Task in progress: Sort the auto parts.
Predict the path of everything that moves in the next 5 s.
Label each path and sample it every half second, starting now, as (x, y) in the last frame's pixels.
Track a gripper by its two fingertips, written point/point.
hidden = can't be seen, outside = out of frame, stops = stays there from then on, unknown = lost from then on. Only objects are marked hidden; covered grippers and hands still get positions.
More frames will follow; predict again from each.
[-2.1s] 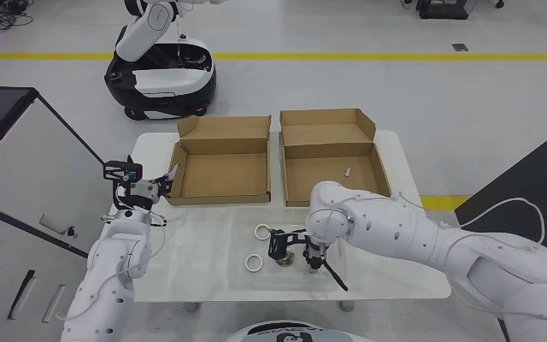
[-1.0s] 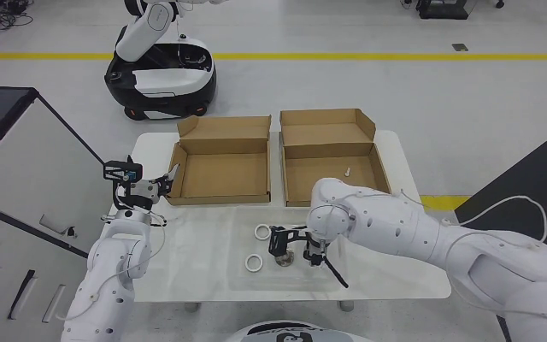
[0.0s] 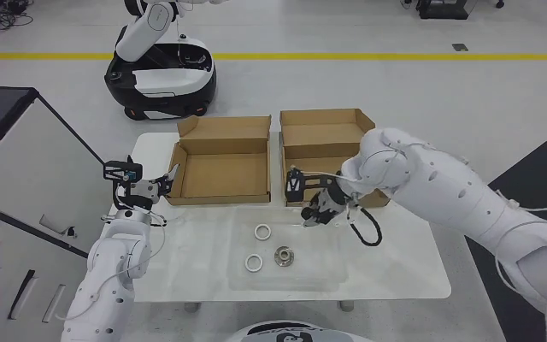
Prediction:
small silver bolt: (303, 225) (296, 215) (282, 212) (280, 214) (280, 212) (279, 210) (277, 206) (303, 190) (329, 180) (351, 175) (377, 177)
robot's right gripper: (307, 222)/(307, 222) (297, 212)/(297, 212) (283, 209)/(283, 209) (282, 211)/(282, 211) (282, 209)/(282, 209) (282, 209)/(282, 209) (276, 204)/(276, 204) (300, 187)/(300, 187) (338, 174)/(337, 174) (338, 174)/(337, 174) (379, 177)/(378, 176)

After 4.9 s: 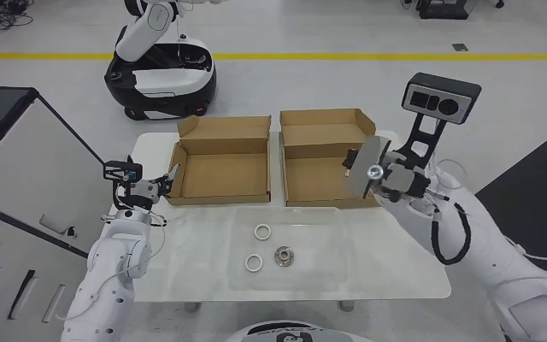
small silver bolt: (375, 173) (384, 197) (353, 200) (401, 192) (384, 182) (357, 184) (336, 185) (336, 185) (336, 169) (332, 139) (321, 121)
robot's right gripper: (366, 171)/(364, 171) (374, 194)/(373, 193) (347, 199)/(345, 199) (394, 192)/(392, 191) (358, 183)/(357, 182) (329, 182)/(328, 182) (329, 182)/(328, 182) (329, 182)/(328, 182) (330, 157)/(329, 156) (342, 138)/(342, 138) (331, 108)/(331, 108)

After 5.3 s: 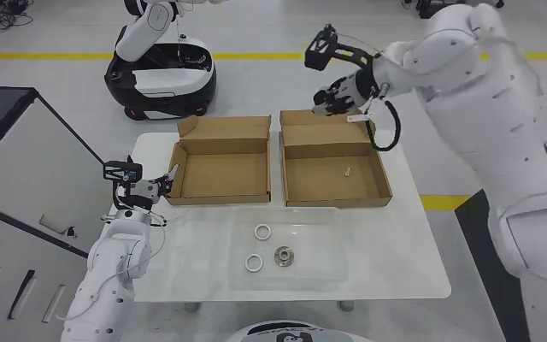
small silver bolt: (314, 110) hidden hidden hidden hidden hidden hidden hidden hidden (330, 183) (330, 183)
robot's right gripper: (317, 110)/(317, 110) (314, 141)/(314, 141) (330, 162)/(331, 162) (336, 182)/(336, 182) (334, 174)/(334, 174) (332, 177)/(332, 177) (331, 180)/(331, 180) (331, 183)/(332, 183) (320, 188)/(339, 165) (303, 174)/(329, 146) (292, 166)/(321, 139)

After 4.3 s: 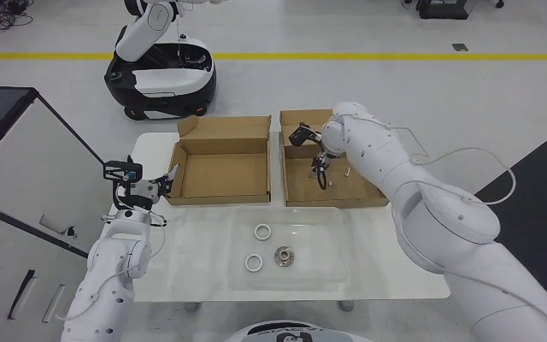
robot's left gripper: (126, 159)/(181, 166) (126, 159)/(181, 167) (126, 159)/(181, 167) (126, 159)/(181, 167) (126, 159)/(181, 167) (126, 159)/(181, 167) (126, 159)/(181, 166) (150, 129)/(203, 160) (188, 128)/(221, 179) (221, 135)/(239, 191) (240, 152)/(248, 208)
robot's right gripper: (309, 180)/(335, 152) (296, 167)/(323, 140) (292, 173)/(320, 146) (318, 173)/(332, 155) (387, 173)/(367, 161) (433, 162)/(390, 156) stops

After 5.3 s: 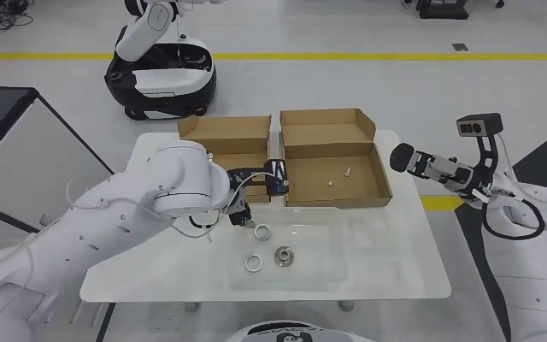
robot's left gripper: (246, 172)/(251, 230) (263, 195)/(269, 252) (277, 206)/(284, 261) (282, 211)/(288, 265) (283, 218)/(288, 270) (285, 221)/(289, 273) (285, 236)/(287, 265) (285, 240)/(286, 271) stops

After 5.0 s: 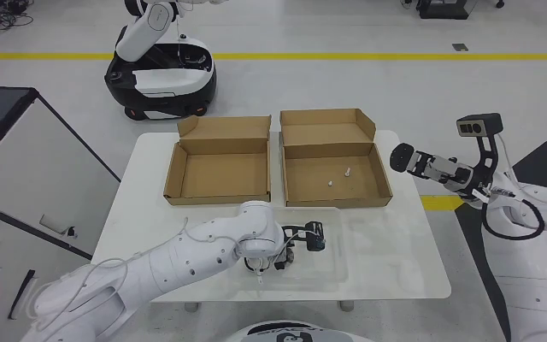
round metal flange: (284, 256) (284, 256) (285, 256) (285, 256) (286, 248) (286, 237) (278, 211) (263, 184) (245, 176) (216, 165) (187, 154)
robot's left gripper: (285, 242)/(286, 268) (285, 247)/(286, 264) (286, 242)/(287, 268) (286, 248)/(287, 261) (288, 244)/(289, 252) (289, 232)/(290, 240) (282, 203)/(284, 212) (264, 178)/(266, 186) (245, 170)/(247, 178) (226, 157)/(228, 167) (190, 141)/(191, 152)

